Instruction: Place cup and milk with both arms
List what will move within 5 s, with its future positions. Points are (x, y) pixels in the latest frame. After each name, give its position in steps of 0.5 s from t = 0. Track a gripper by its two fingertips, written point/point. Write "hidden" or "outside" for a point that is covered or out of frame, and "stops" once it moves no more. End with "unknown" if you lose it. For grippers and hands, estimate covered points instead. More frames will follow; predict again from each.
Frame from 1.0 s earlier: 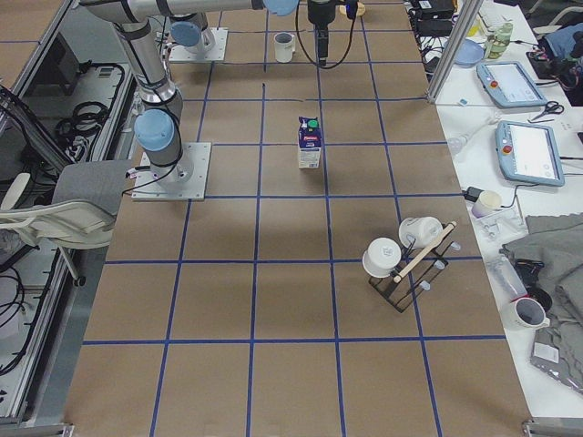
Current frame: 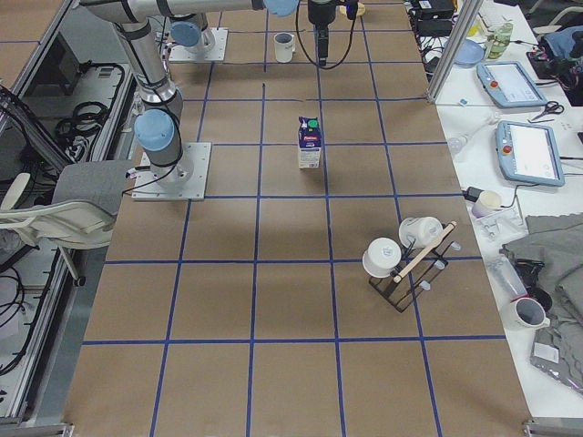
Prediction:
robot's left gripper: outside outside outside outside outside/(301, 5) (288, 21)/(289, 31) (283, 30)/(284, 39) (284, 39)/(284, 42) (293, 32)/(293, 33) (304, 37)/(304, 38) (314, 61)/(314, 61)
robot's right gripper: (321, 49)/(322, 67) (321, 49)/(323, 66) (321, 49)/(322, 67) (321, 49)/(322, 67) (321, 50)/(322, 68) (326, 68)/(328, 86) (322, 106)/(325, 124) (312, 121)/(316, 138) (310, 123)/(314, 138) stops

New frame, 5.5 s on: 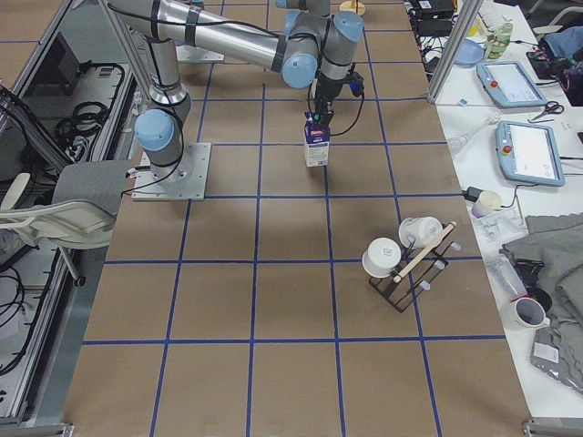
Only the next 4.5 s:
blue and white milk carton: (316, 141) (325, 130) (324, 118) (324, 107) (325, 101) stops
robot's left gripper: (319, 75)/(319, 76) (320, 75)/(321, 78) (326, 42)/(329, 51) outside/(325, 6) outside stops
robot's right gripper: (317, 120)/(319, 128) (325, 111)/(326, 118) (325, 100)/(325, 108) (323, 84)/(322, 91) (325, 79)/(325, 86) (325, 78)/(325, 89) (327, 54)/(328, 70) (319, 30)/(319, 47) (323, 42)/(323, 59) (319, 47)/(319, 63)

